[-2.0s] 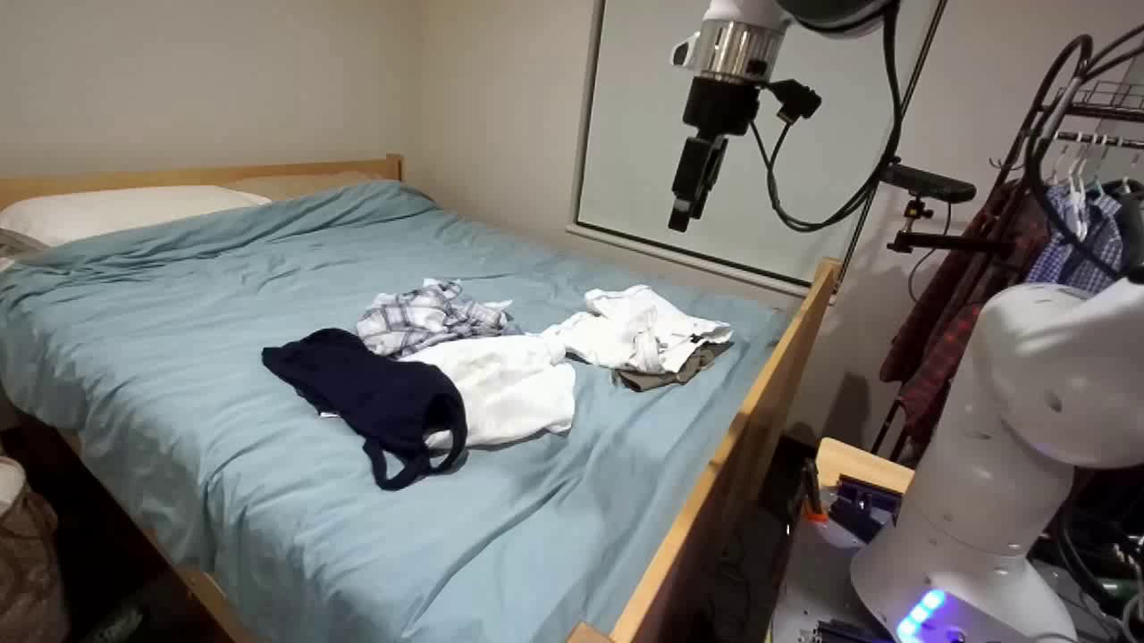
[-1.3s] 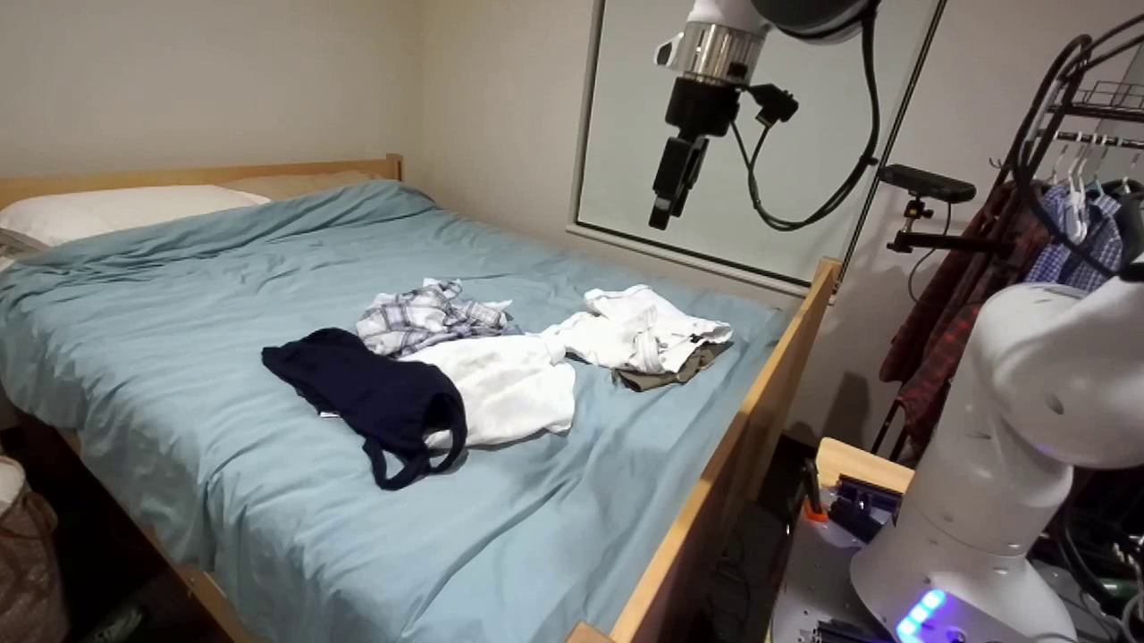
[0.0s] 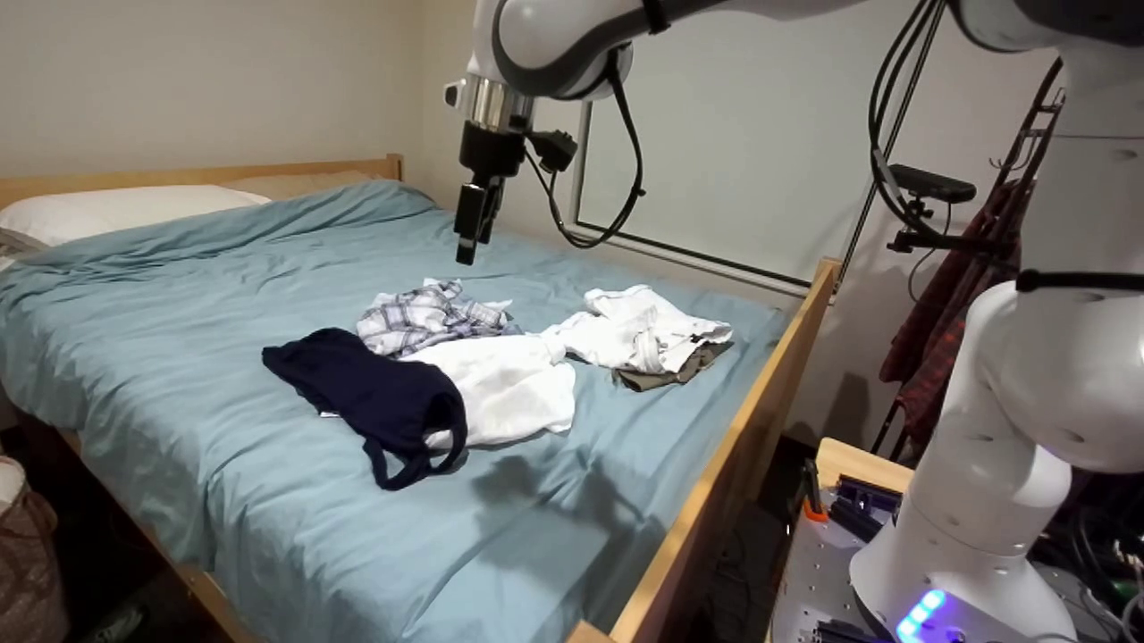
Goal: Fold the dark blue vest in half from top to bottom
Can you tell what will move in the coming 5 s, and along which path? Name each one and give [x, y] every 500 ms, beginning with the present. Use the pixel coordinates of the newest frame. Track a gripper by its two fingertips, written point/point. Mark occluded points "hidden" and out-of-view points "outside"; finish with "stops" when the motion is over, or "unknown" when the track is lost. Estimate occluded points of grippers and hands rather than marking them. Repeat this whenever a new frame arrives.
gripper: [481, 242]/[465, 262] [477, 252]/[458, 268] [502, 266]/[476, 278] [501, 267]/[475, 277] [501, 267]/[475, 277] [505, 285]/[475, 296] [472, 346]/[423, 358] [488, 368]/[443, 378] [474, 401]/[430, 414] [468, 424]/[443, 433] [455, 424]/[451, 426]

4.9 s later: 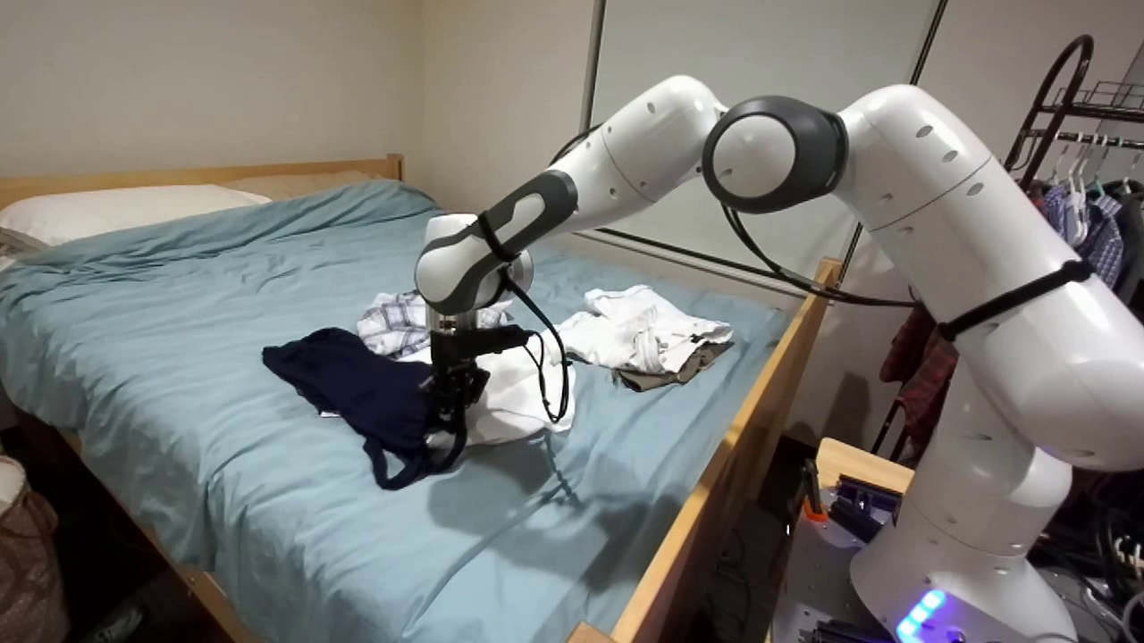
dark blue vest: [374, 395] [368, 387] [361, 359] [350, 357] [340, 356] [340, 357] [341, 362] [342, 367] [339, 361] [335, 363] [332, 368]
gripper: [460, 429]/[451, 432] [454, 384]/[450, 385] [422, 307]/[419, 307] [361, 306]/[357, 306] [343, 276]/[340, 276] [344, 284]/[341, 284] [357, 293]/[353, 293] [357, 312]/[353, 312] [353, 291]/[350, 290] [360, 288]/[343, 287] [369, 302]/[331, 305]

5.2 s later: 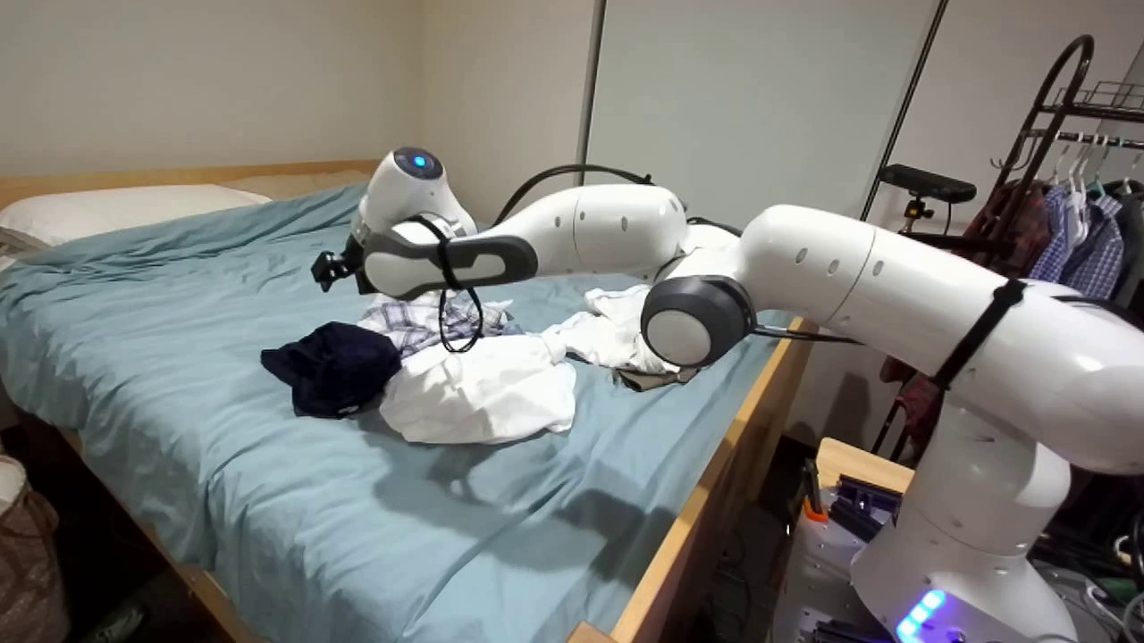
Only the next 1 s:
gripper: [372, 284]/[327, 289] [408, 179]/[362, 182] [446, 131]/[402, 126]

